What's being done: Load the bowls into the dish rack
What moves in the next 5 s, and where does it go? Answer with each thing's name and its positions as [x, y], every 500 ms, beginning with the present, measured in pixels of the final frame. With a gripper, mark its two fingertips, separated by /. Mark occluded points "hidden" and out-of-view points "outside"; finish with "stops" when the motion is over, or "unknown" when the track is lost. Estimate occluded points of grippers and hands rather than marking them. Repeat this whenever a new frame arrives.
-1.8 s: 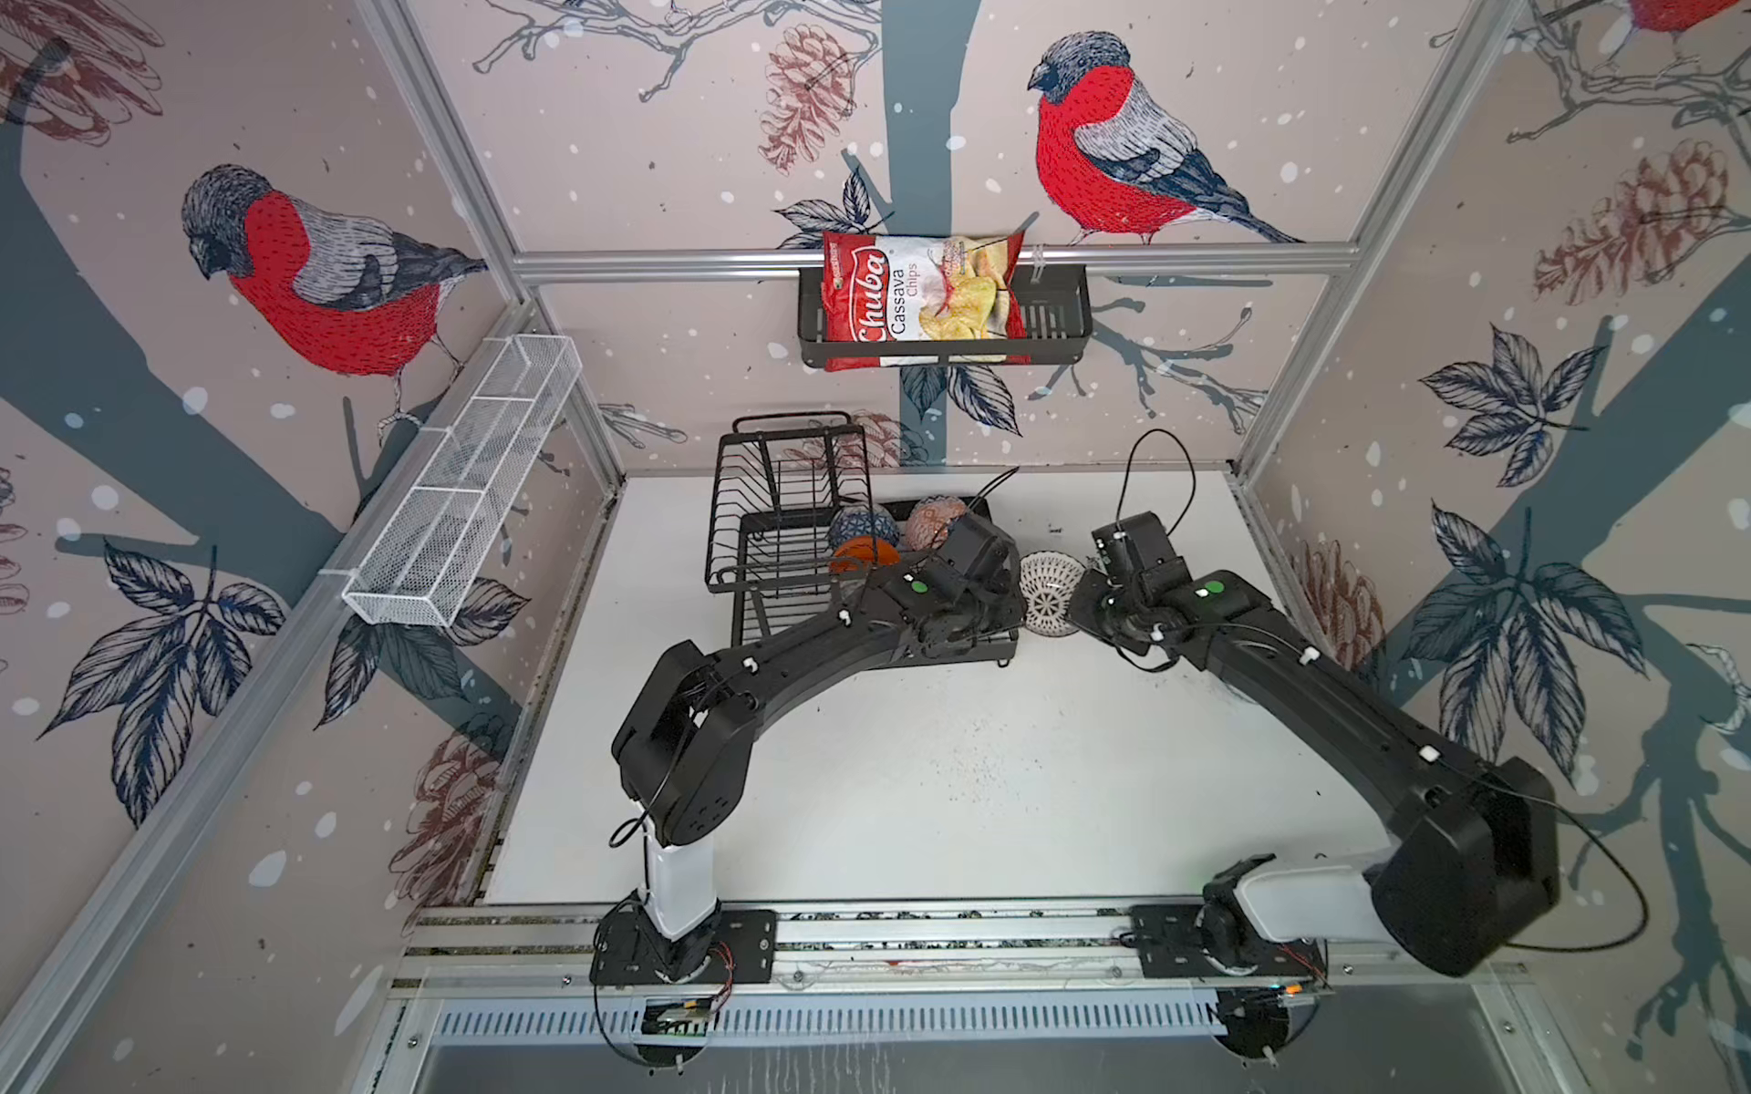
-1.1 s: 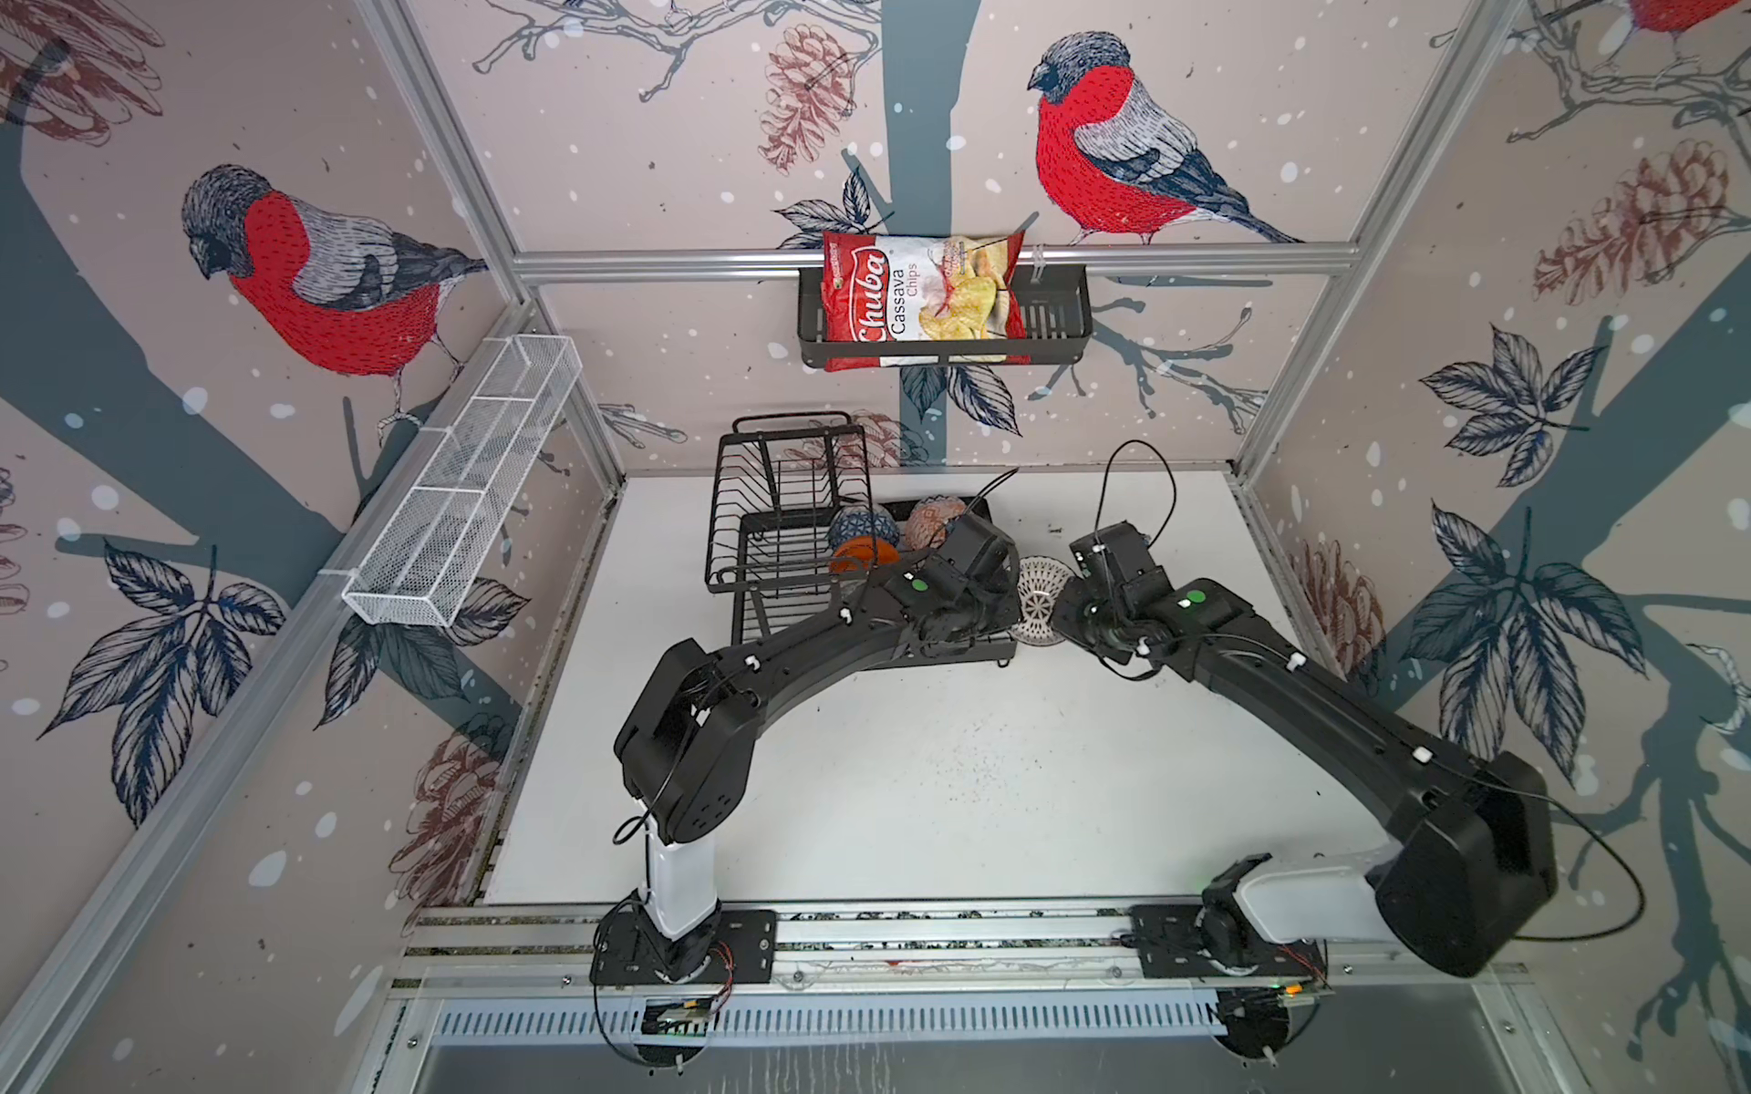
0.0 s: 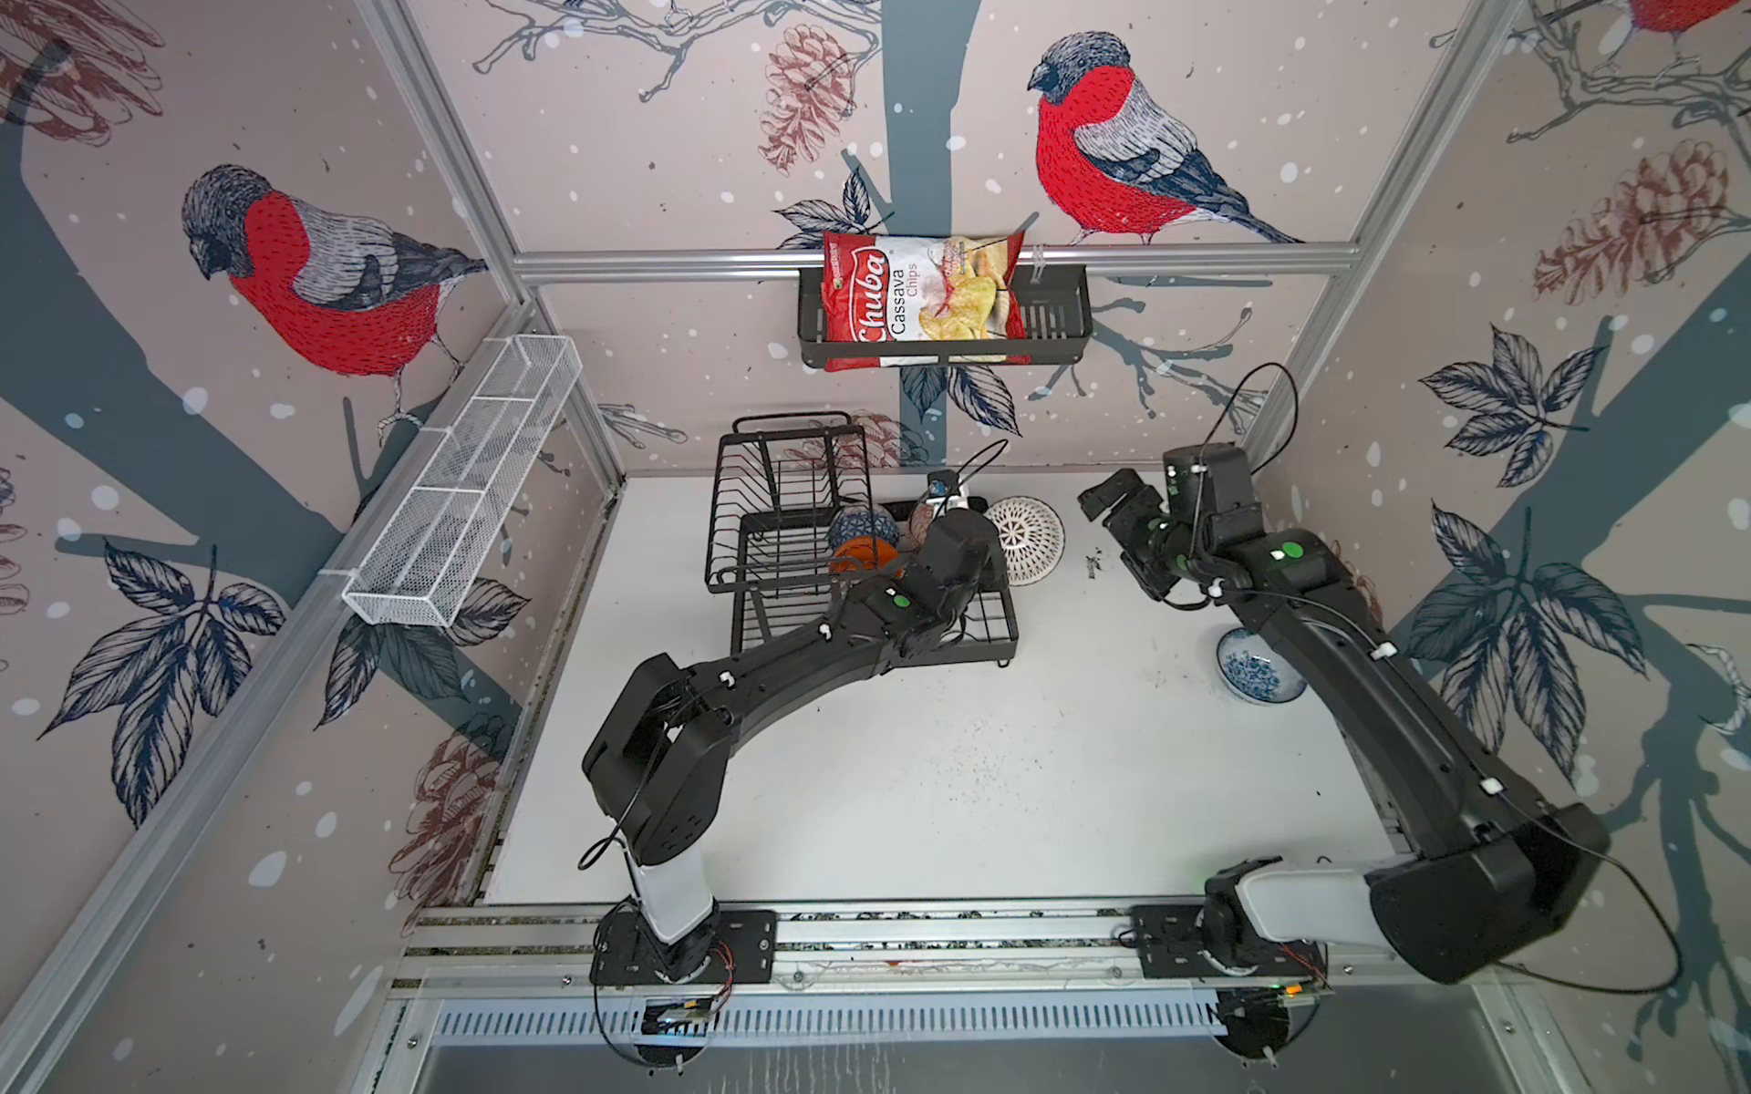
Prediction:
white lattice-patterned bowl: [1020, 539] [1011, 522] [1002, 505] [996, 499] [990, 501] [997, 497] [1010, 502] [1028, 511] [1021, 515] [987, 524] [959, 532]
robot's left gripper: [980, 537]/[987, 537] [963, 495]/[970, 494] [961, 487]/[968, 486] [957, 494]/[963, 493] [952, 502]/[958, 501] [948, 501]/[957, 500] [934, 503]/[984, 495] [911, 499]/[982, 489] [898, 486]/[967, 473] [876, 493]/[941, 485] [864, 493]/[928, 486]
robot's right gripper: [1081, 497]/[1124, 553] [1053, 439]/[1064, 511] [1027, 428]/[1028, 483] [1002, 448]/[1002, 472] [988, 461]/[988, 466] [981, 454]/[981, 460] [1002, 452]/[1003, 457] [1032, 483]/[1032, 488] [1025, 480]/[1026, 484] [965, 490]/[966, 493] [942, 513]/[944, 516]

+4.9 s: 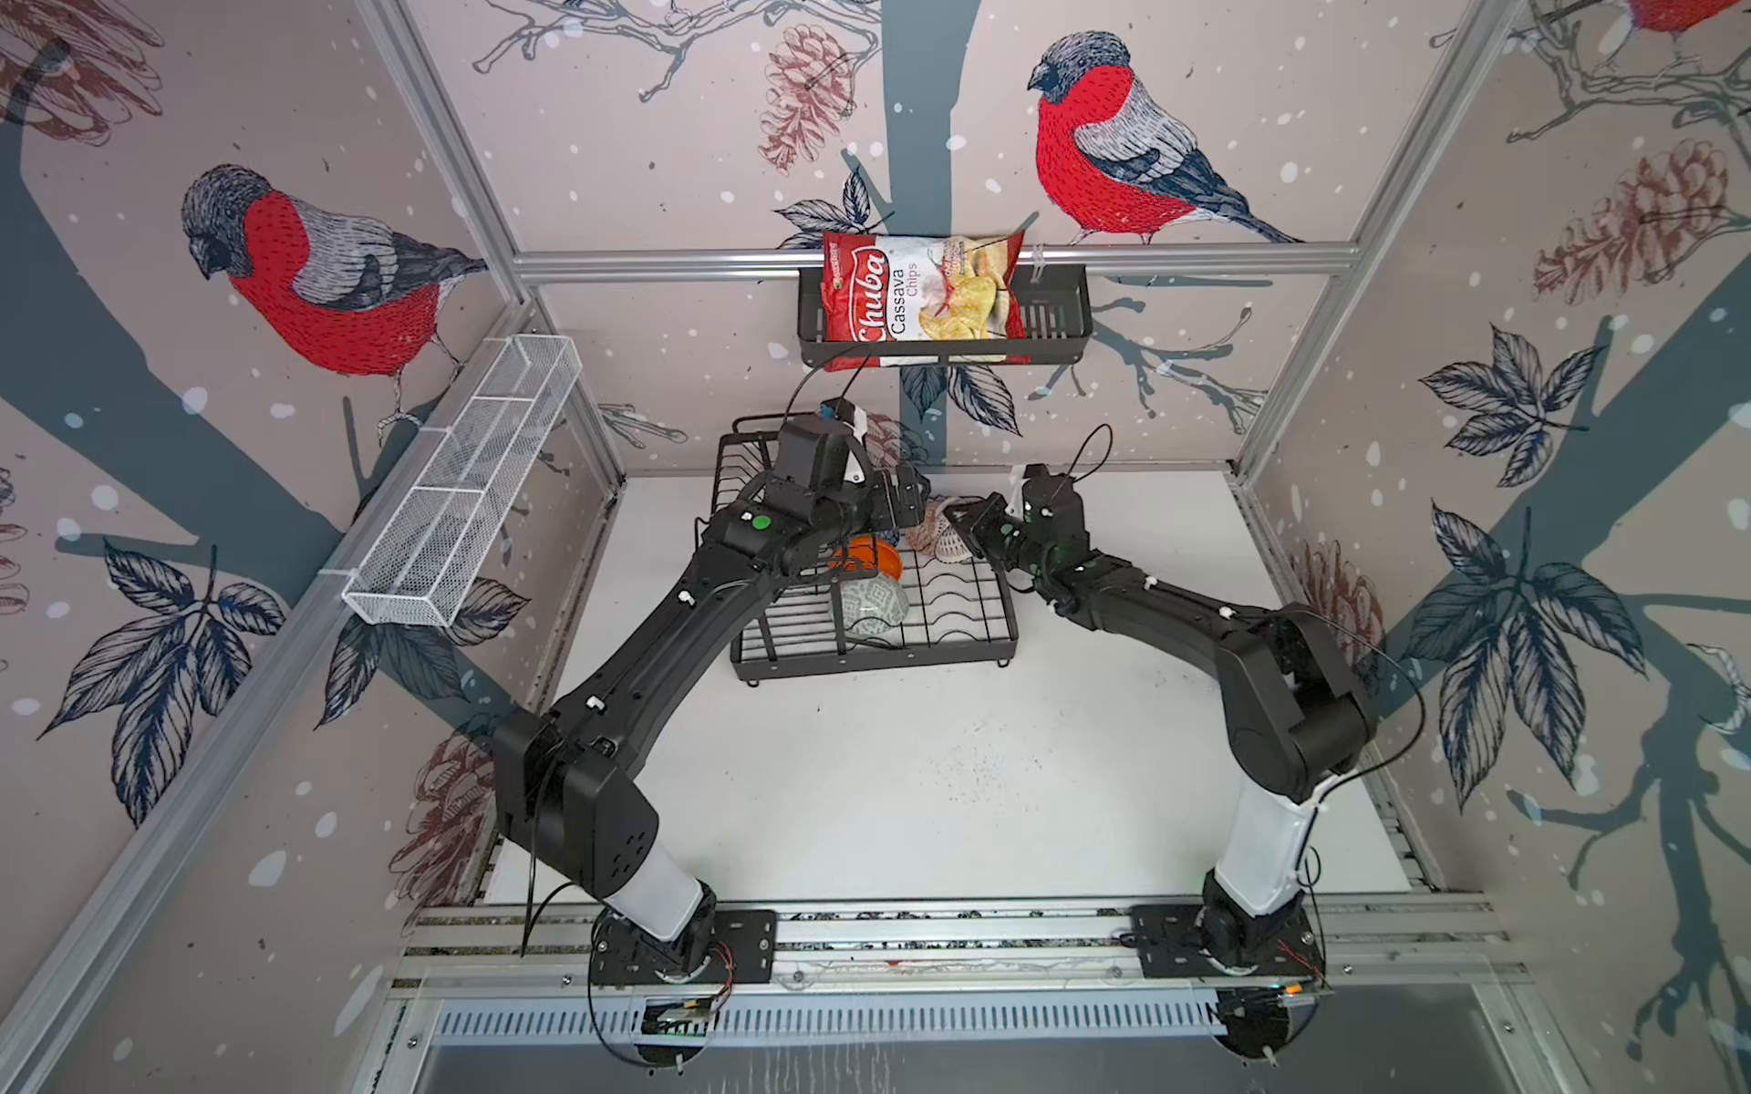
robot's right gripper: [947, 510]/[948, 513] [923, 513]/[925, 516] [930, 524]/[931, 527] [925, 525]/[927, 528] [929, 536]/[930, 539] [930, 536]/[932, 539] [931, 539]/[932, 542] stops

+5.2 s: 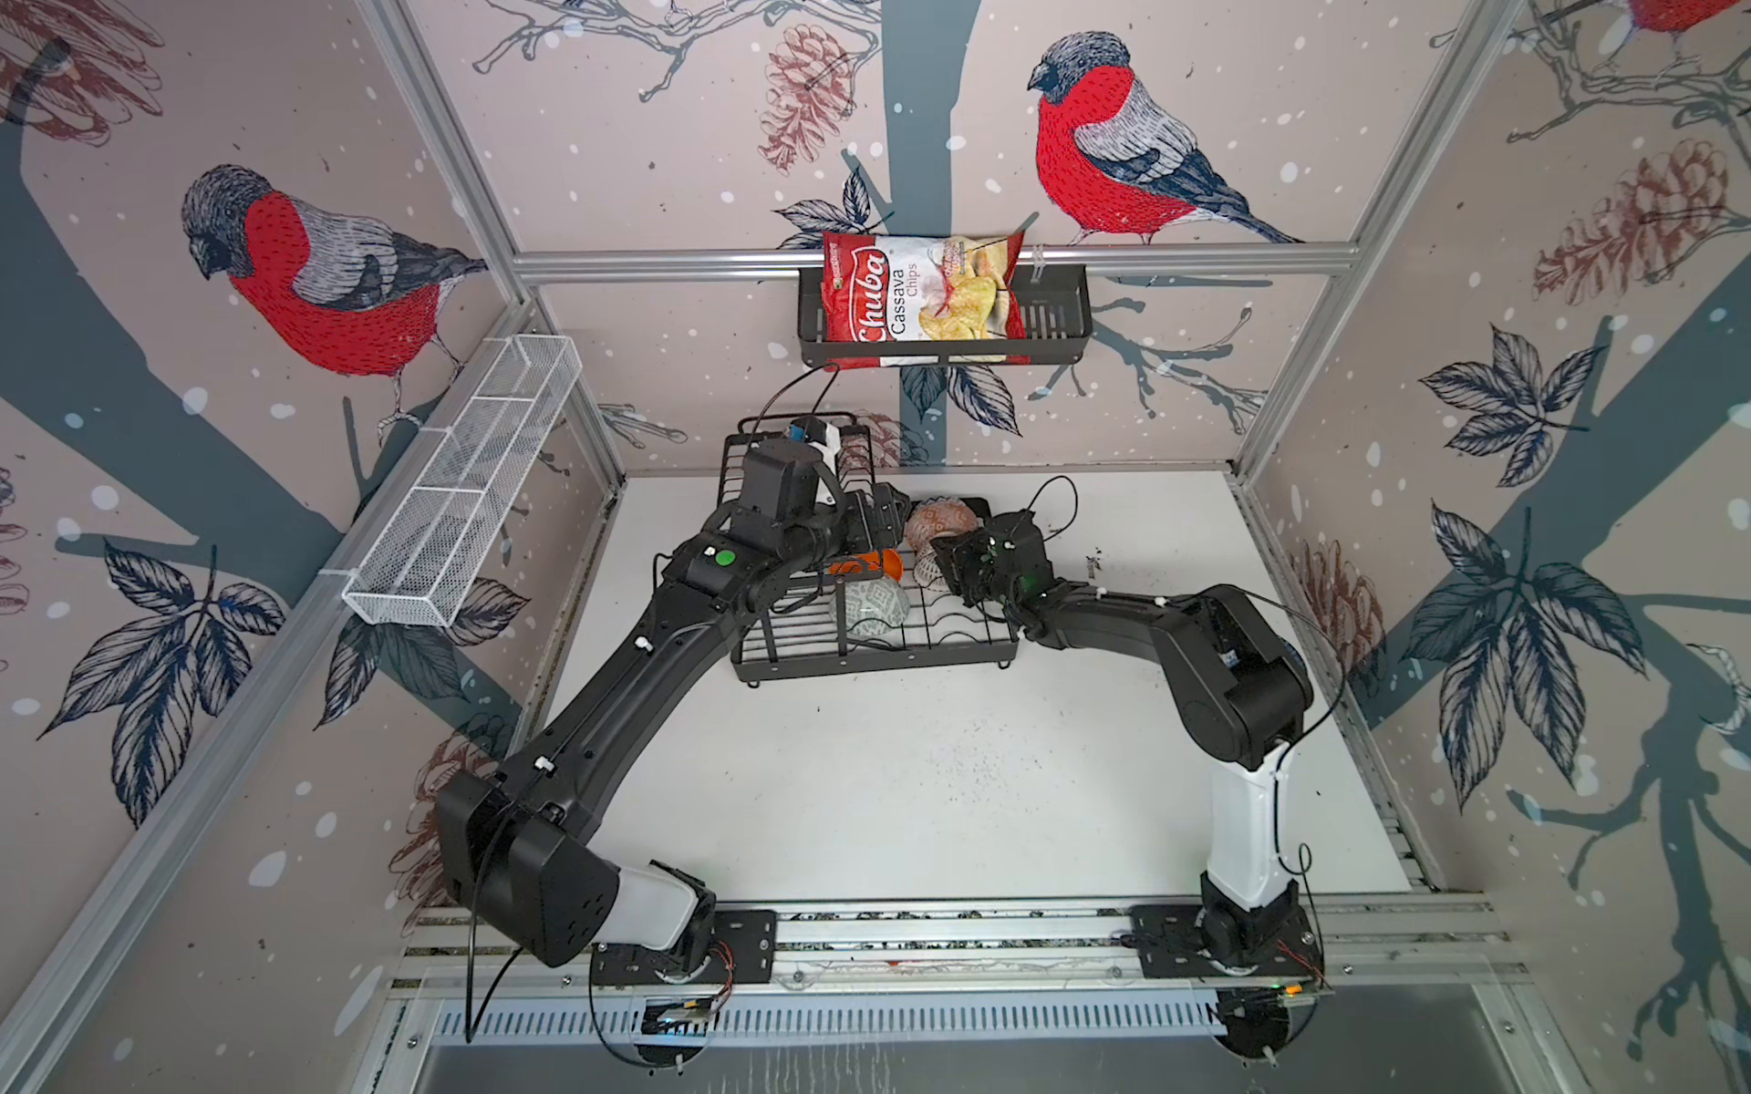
blue floral bowl: hidden hidden hidden hidden hidden hidden [1261, 665] [1261, 665] [1261, 665] [1261, 665] [1215, 654]
robot's left gripper: [844, 512]/[908, 502] [838, 507]/[903, 496] [838, 508]/[903, 497] [839, 508]/[903, 496] [843, 493]/[908, 483] [875, 462]/[941, 453] [949, 466]/[1017, 465] [1012, 493]/[1078, 498] [1011, 513]/[1077, 518] stops
robot's right gripper: [932, 542]/[935, 557] [932, 541]/[937, 561] [934, 534]/[940, 556] [937, 533]/[942, 554] [938, 516]/[949, 548] [966, 504]/[989, 551] [1072, 500]/[1111, 546] [1184, 588]/[1231, 643] [1194, 619]/[1243, 666] [1202, 647]/[1224, 665] [1188, 634]/[1193, 637]

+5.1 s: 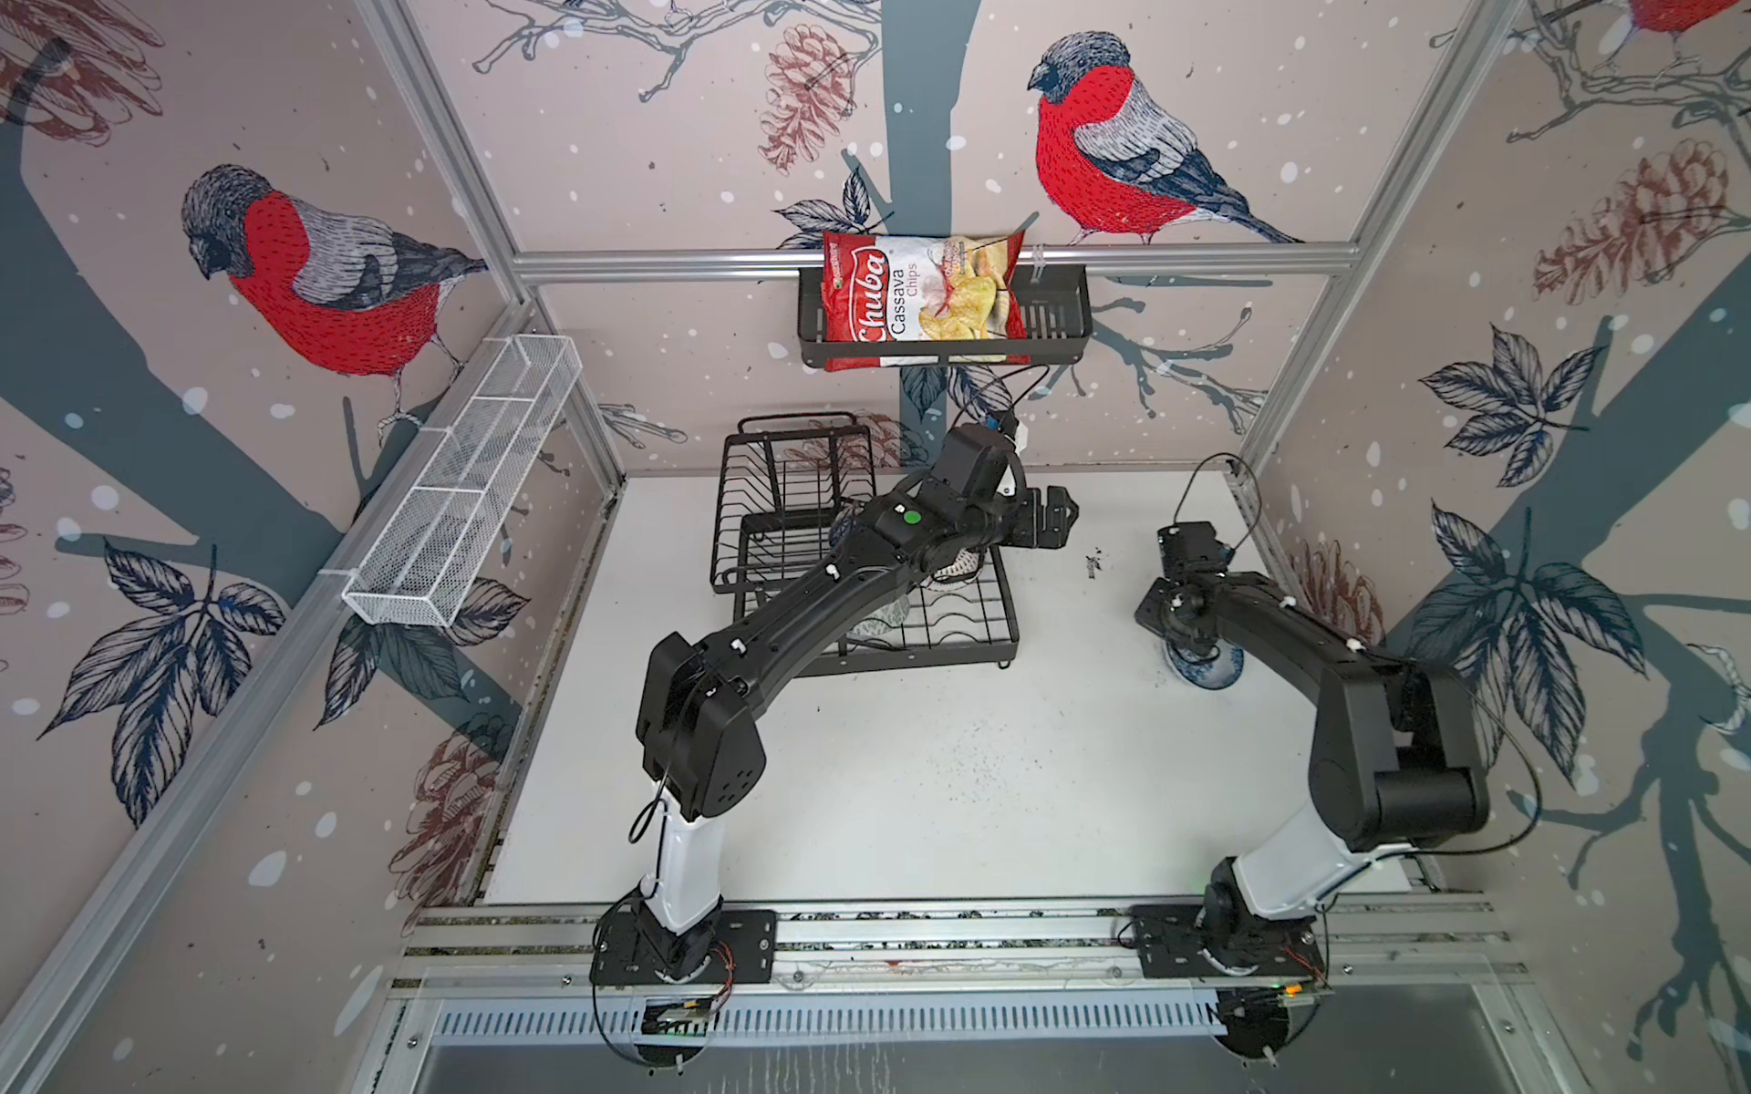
blue floral bowl: [1204, 651] [1111, 624] [1104, 620] [1100, 618] [1100, 618] [1089, 613] [1075, 579] [1062, 545] [1048, 511] stops
robot's left gripper: [1010, 509]/[1076, 512] [985, 506]/[1051, 507] [980, 509]/[1046, 510] [975, 518]/[1041, 520] [980, 522]/[1045, 523] [976, 528]/[1041, 529] [985, 527]/[1049, 524] [998, 535]/[1046, 531] [1011, 533]/[1038, 530] [1012, 539]/[1028, 537] [1013, 532]/[1020, 531]
robot's right gripper: [1163, 625]/[1167, 627] [1067, 613]/[1072, 615] [1052, 609]/[1067, 616] [1107, 586]/[1137, 605] [1126, 641]/[1155, 660] [1122, 624]/[1127, 628] [1114, 570]/[1116, 571] [1095, 529]/[1098, 531] [1078, 524]/[1081, 525] stops

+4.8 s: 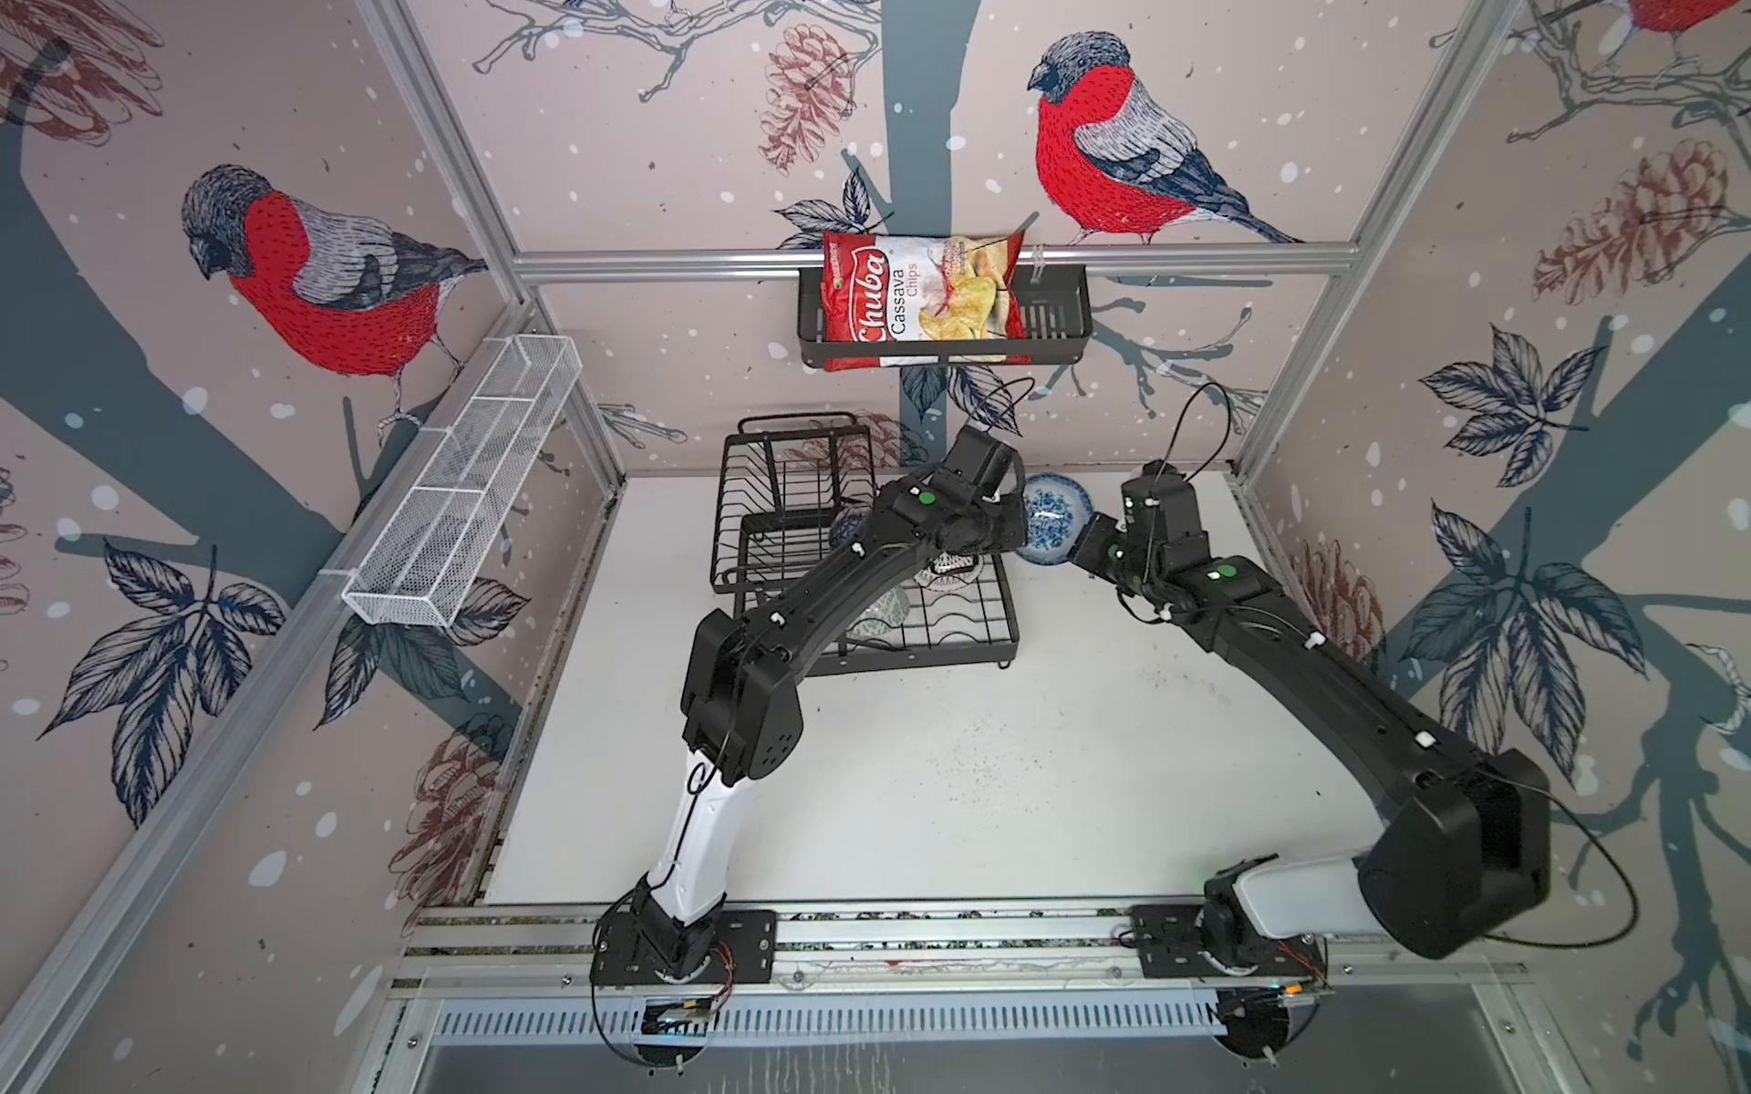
blue floral bowl: [1051, 520] [1041, 520] [1018, 487] [994, 475] [990, 475] [984, 477] [980, 479] [986, 482] [1000, 488] [1012, 496] [1023, 513]
robot's left gripper: [1013, 533]/[1021, 531] [1005, 532]/[1010, 531] [970, 492]/[975, 491] [954, 477]/[959, 475] [962, 477]/[967, 476] [952, 482]/[958, 481] [947, 484]/[953, 483] [947, 478]/[963, 476] [933, 480]/[982, 470] [927, 482]/[994, 468] [903, 475]/[970, 459]
robot's right gripper: [1083, 535]/[1085, 537] [1066, 504]/[1088, 519] [1053, 442]/[1089, 495] [1035, 415]/[1042, 481] [1008, 414]/[1006, 461] [993, 429]/[992, 442] [983, 432]/[982, 437] [990, 435]/[990, 440] [997, 441]/[996, 446] [1012, 452]/[1012, 457] [1027, 486]/[1027, 490]

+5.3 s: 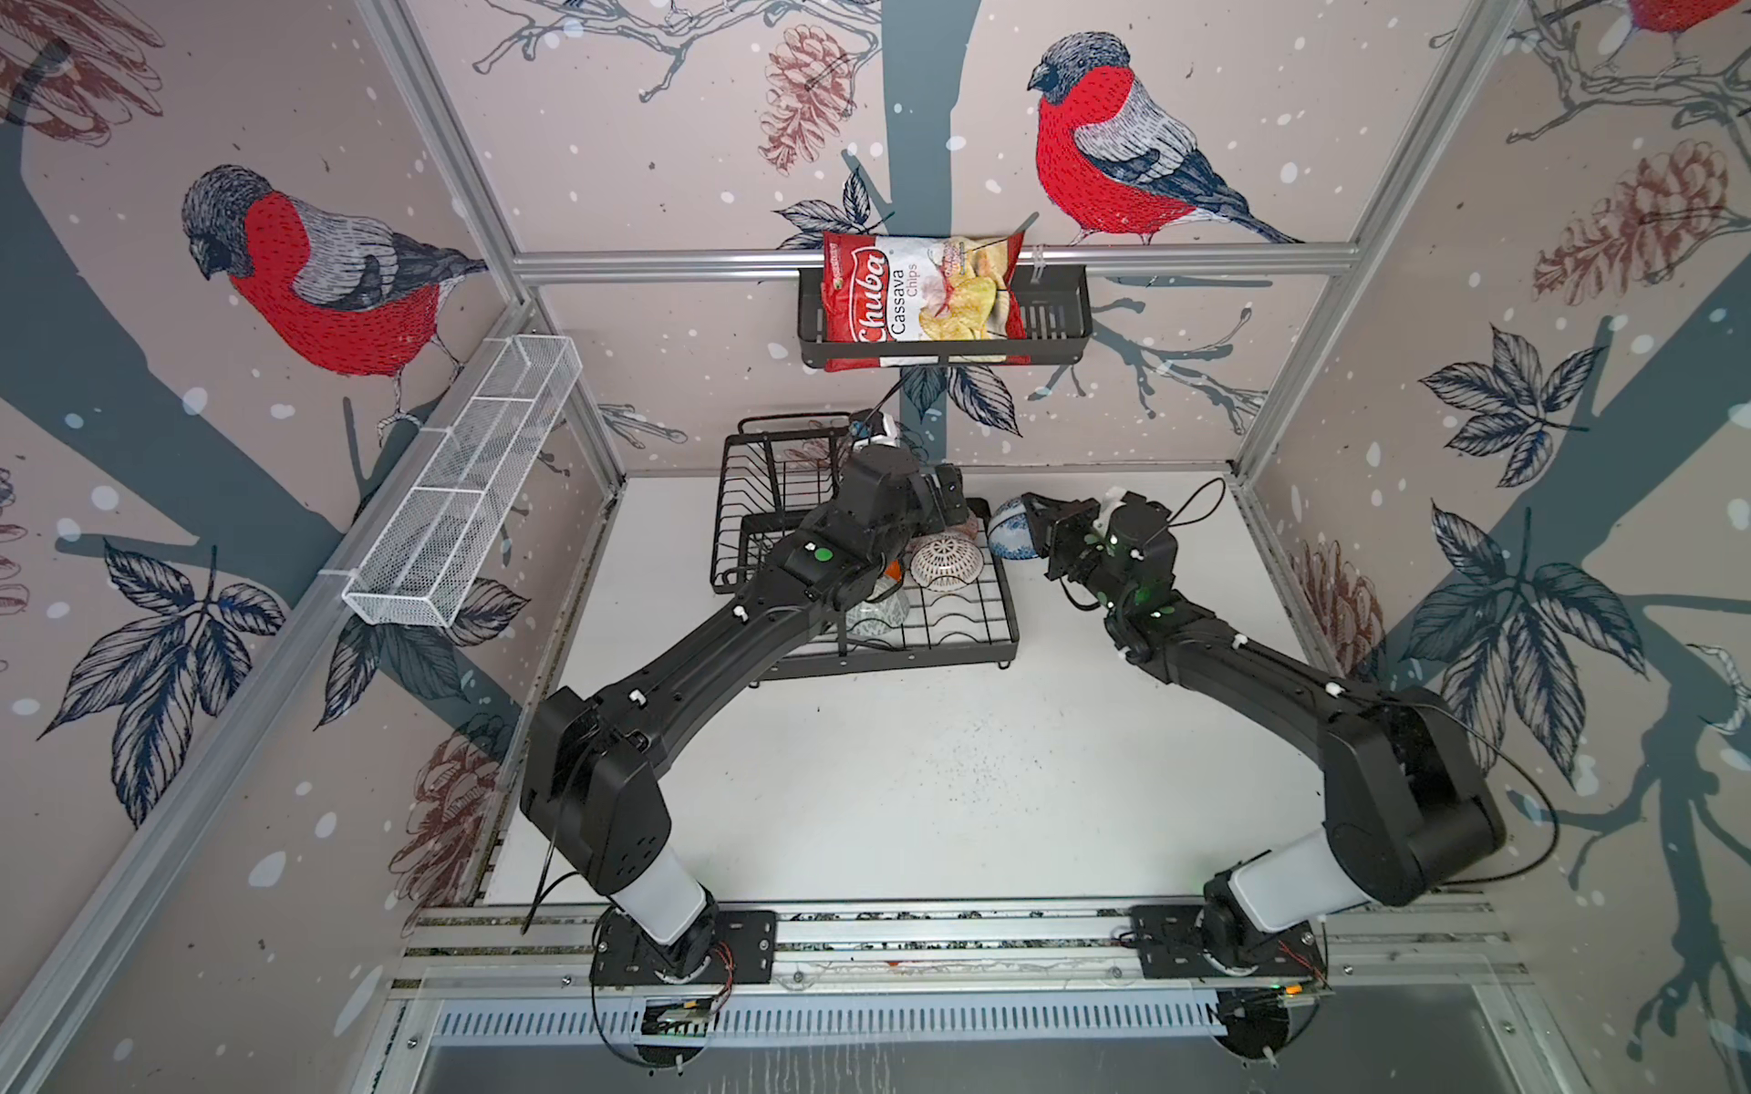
blue floral bowl: [1020, 528] [971, 550] [960, 577] [958, 591] [952, 591] stops
robot's left gripper: [891, 488]/[958, 473] [873, 501]/[939, 483] [864, 509]/[929, 491] [857, 513]/[922, 494] [846, 518]/[911, 498] [833, 525]/[898, 504] stops
robot's right gripper: [1024, 495]/[1023, 500] [976, 517]/[976, 520] [963, 545]/[963, 548] [960, 556]/[960, 560] [955, 558]/[955, 562] [949, 554]/[949, 557] [947, 558]/[947, 561] [946, 566]/[946, 570] stops

